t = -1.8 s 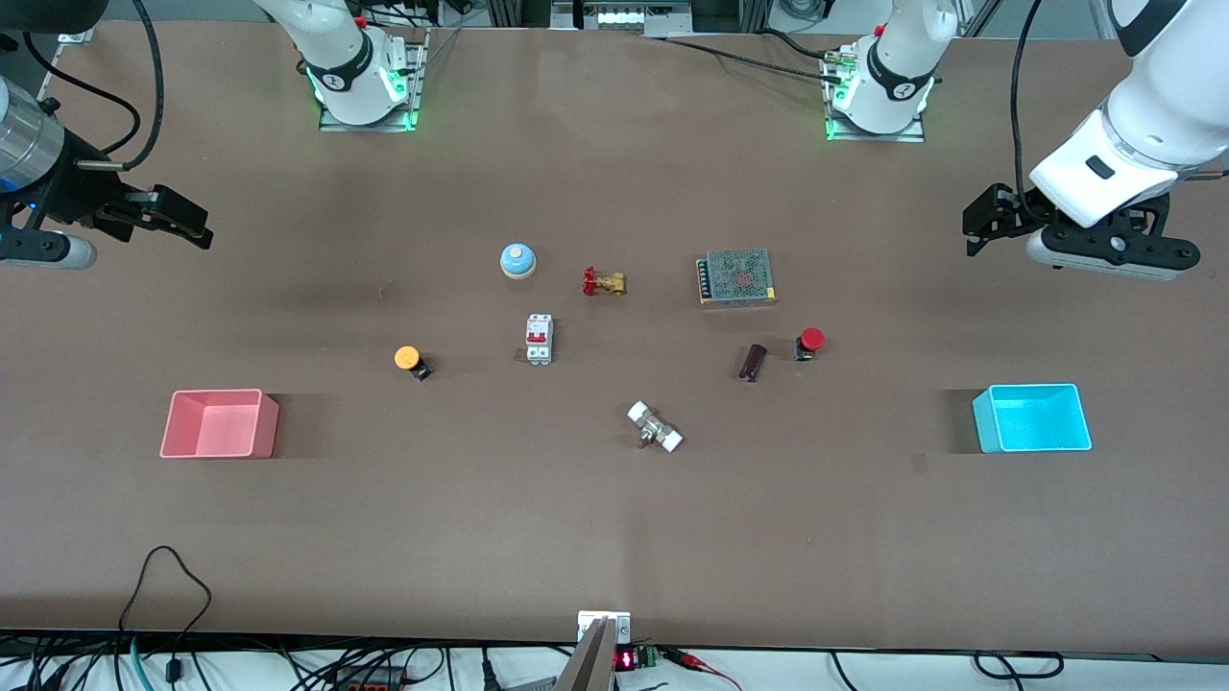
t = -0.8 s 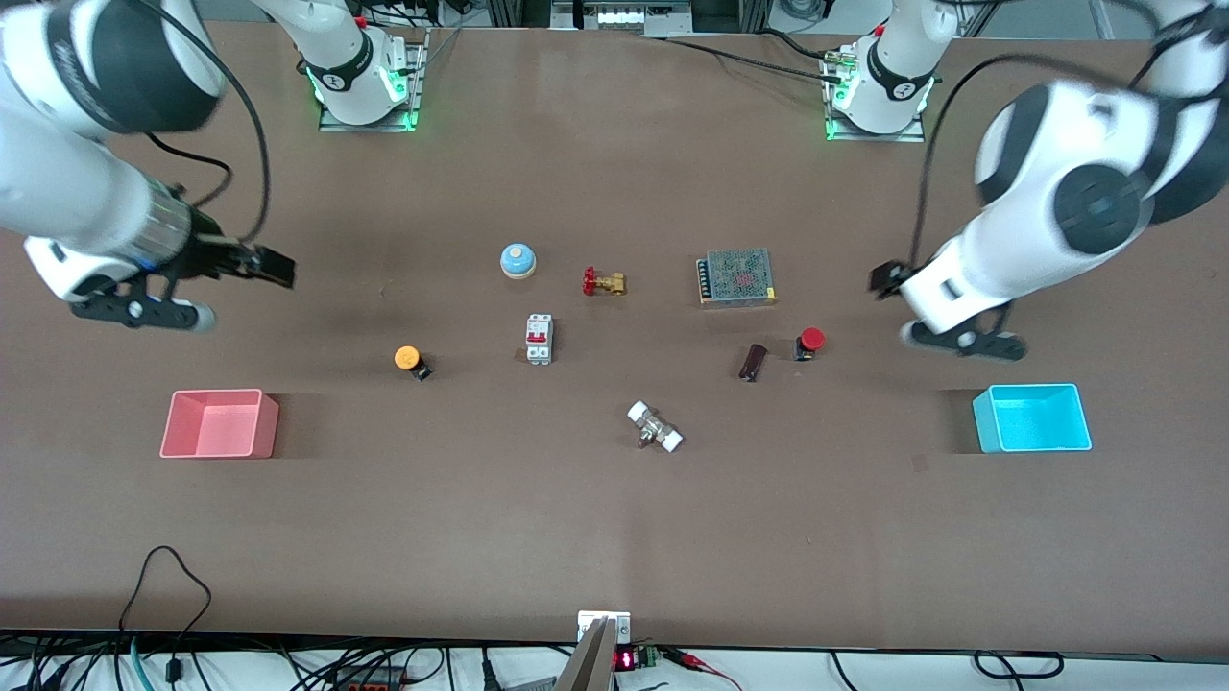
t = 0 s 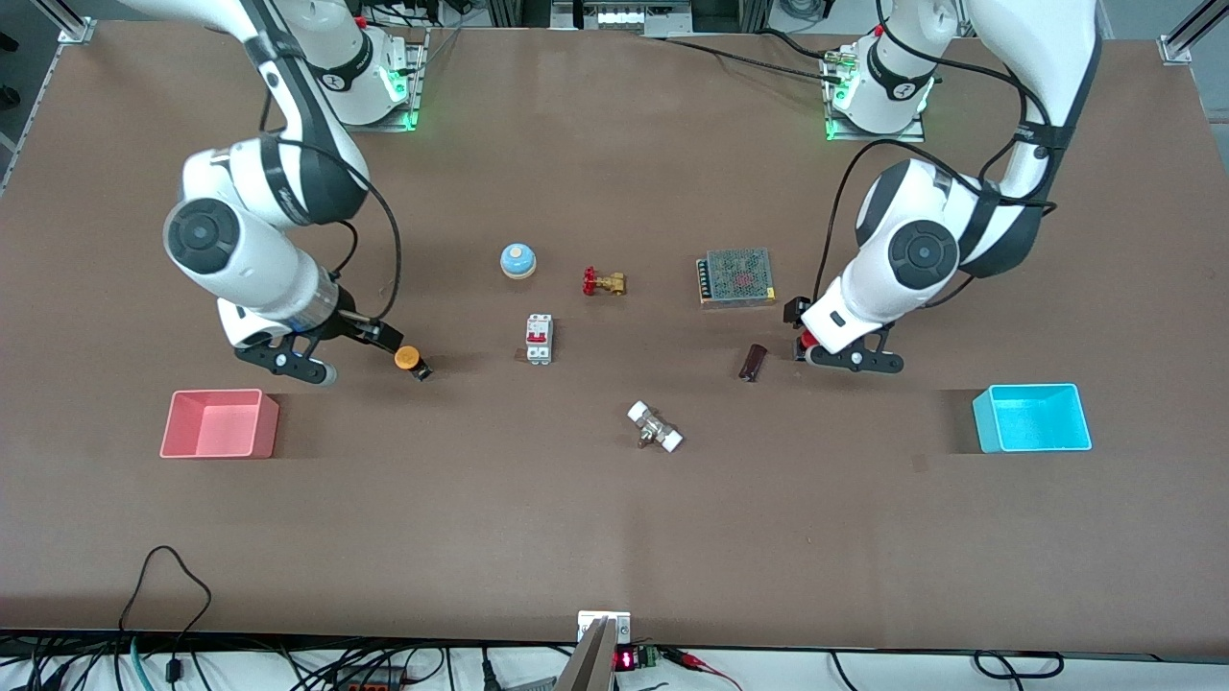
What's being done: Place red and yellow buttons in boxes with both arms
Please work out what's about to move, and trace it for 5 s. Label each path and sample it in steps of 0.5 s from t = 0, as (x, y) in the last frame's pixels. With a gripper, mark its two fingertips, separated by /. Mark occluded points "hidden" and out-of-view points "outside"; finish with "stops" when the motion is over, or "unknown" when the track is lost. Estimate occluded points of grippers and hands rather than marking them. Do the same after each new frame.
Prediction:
yellow push button: (411, 361) (411, 361) (411, 361) (412, 361) (416, 361) (418, 361) (415, 361) (413, 361) (382, 365) (315, 374) (223, 386)
red push button: (810, 344) hidden hidden hidden hidden hidden hidden hidden (1040, 413) (1032, 417) (1027, 418)
robot's left gripper: (797, 323)/(851, 329) (786, 329)/(837, 335) (778, 339)/(826, 345) (785, 343)/(821, 348) (796, 347)/(814, 350) (855, 364)/(876, 365) (964, 395)/(989, 398) (1049, 414)/(1071, 415) (1025, 418)/(1046, 419) (1019, 423)/(1038, 424) (1010, 423)/(1044, 425)
robot's right gripper: (340, 330)/(392, 347) (366, 346)/(409, 372) (378, 346)/(420, 371) (382, 345)/(423, 370) (392, 343)/(433, 366) (395, 344)/(433, 366) (392, 347)/(430, 368) (401, 352)/(425, 366) (405, 356)/(421, 365) (333, 365)/(353, 370) (214, 380)/(236, 379)

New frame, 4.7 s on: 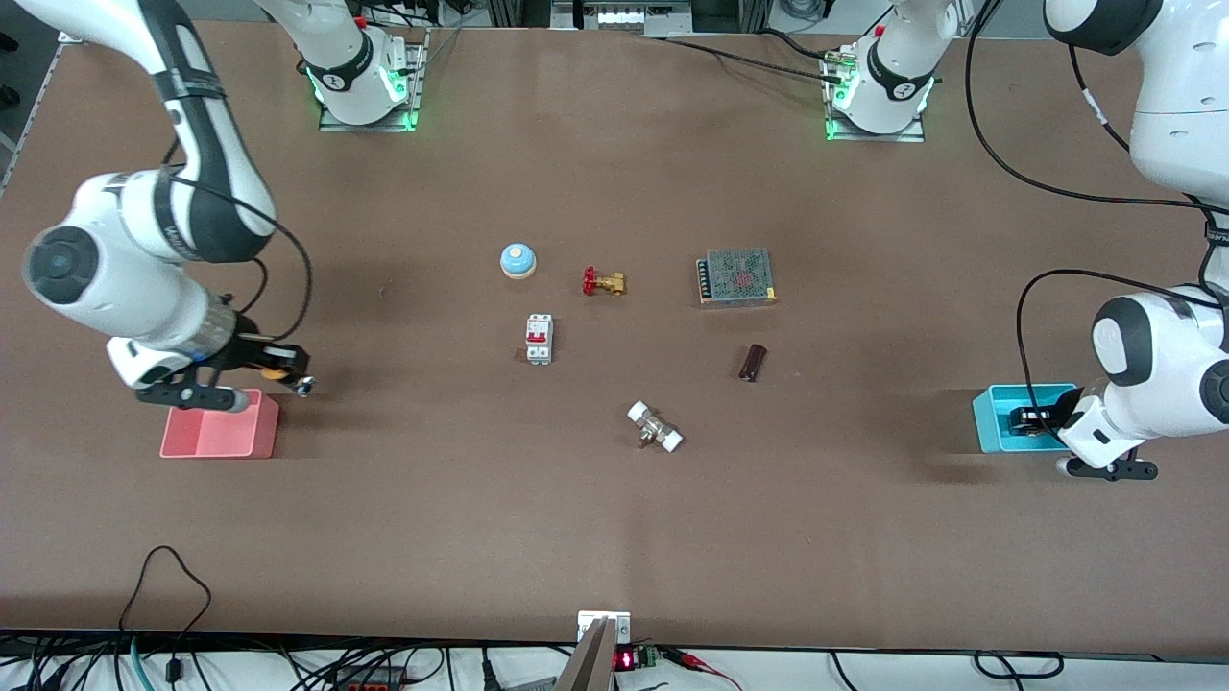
yellow push button: (286, 378) (216, 390) (202, 400) (206, 413) (213, 417) stops
robot's left gripper: (1016, 424)/(1035, 424) (1007, 422)/(1056, 426) (1032, 405)/(1089, 412) (1044, 343)/(1111, 353) (1007, 275)/(1083, 290) (1008, 280)/(1084, 295) (1037, 254)/(1122, 261) (1020, 257)/(1101, 265) (1018, 260)/(1099, 268) (1012, 259)/(1093, 269) (1004, 259)/(1085, 269)
robot's right gripper: (275, 370)/(297, 372) (194, 386)/(217, 384) (192, 393)/(214, 390) (199, 410)/(220, 407) (205, 413)/(226, 410) (210, 412)/(230, 409) (214, 412)/(233, 409) (207, 413)/(239, 408) (189, 419)/(239, 411) (145, 395)/(204, 384) (121, 315)/(193, 307)

